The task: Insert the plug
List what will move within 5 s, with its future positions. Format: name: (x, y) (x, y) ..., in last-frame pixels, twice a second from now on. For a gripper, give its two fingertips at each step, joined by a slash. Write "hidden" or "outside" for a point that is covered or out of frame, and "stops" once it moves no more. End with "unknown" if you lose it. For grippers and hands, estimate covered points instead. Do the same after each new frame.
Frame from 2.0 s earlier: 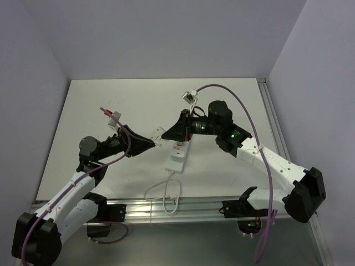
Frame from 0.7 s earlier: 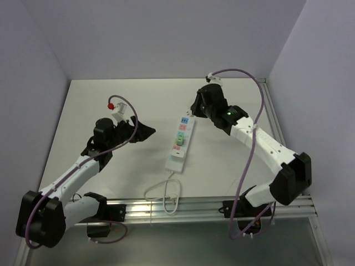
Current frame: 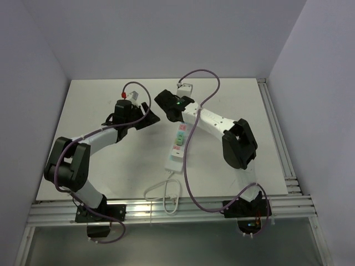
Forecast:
robot's right gripper: (184, 115)/(186, 116) (185, 119)/(187, 119) (183, 120)/(186, 121) (182, 122)/(185, 122) (183, 121)/(185, 121) (182, 121)/(184, 121) (182, 121)/(184, 122) stops

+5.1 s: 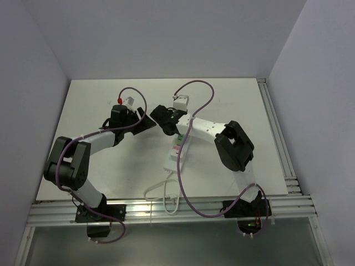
robot's left gripper: (147, 128)/(156, 124) (146, 129)/(155, 125) (153, 134)/(162, 131) (159, 146)/(169, 143) (162, 152)/(172, 150) (166, 151)/(176, 149) stops

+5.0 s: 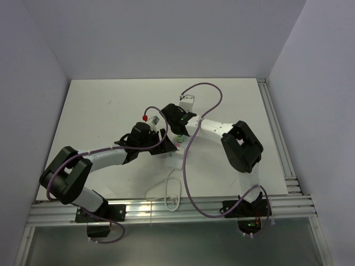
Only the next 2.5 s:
robot's left gripper: (166, 150)/(176, 148) (166, 151)/(176, 149) (165, 151)/(176, 149) (154, 137)/(168, 134) (133, 125)/(146, 123) (121, 141)/(134, 140)
robot's right gripper: (184, 123)/(187, 123) (186, 129)/(193, 129) (181, 118)/(195, 119) (183, 102)/(202, 105) (196, 109)/(215, 112) (213, 133)/(229, 136)

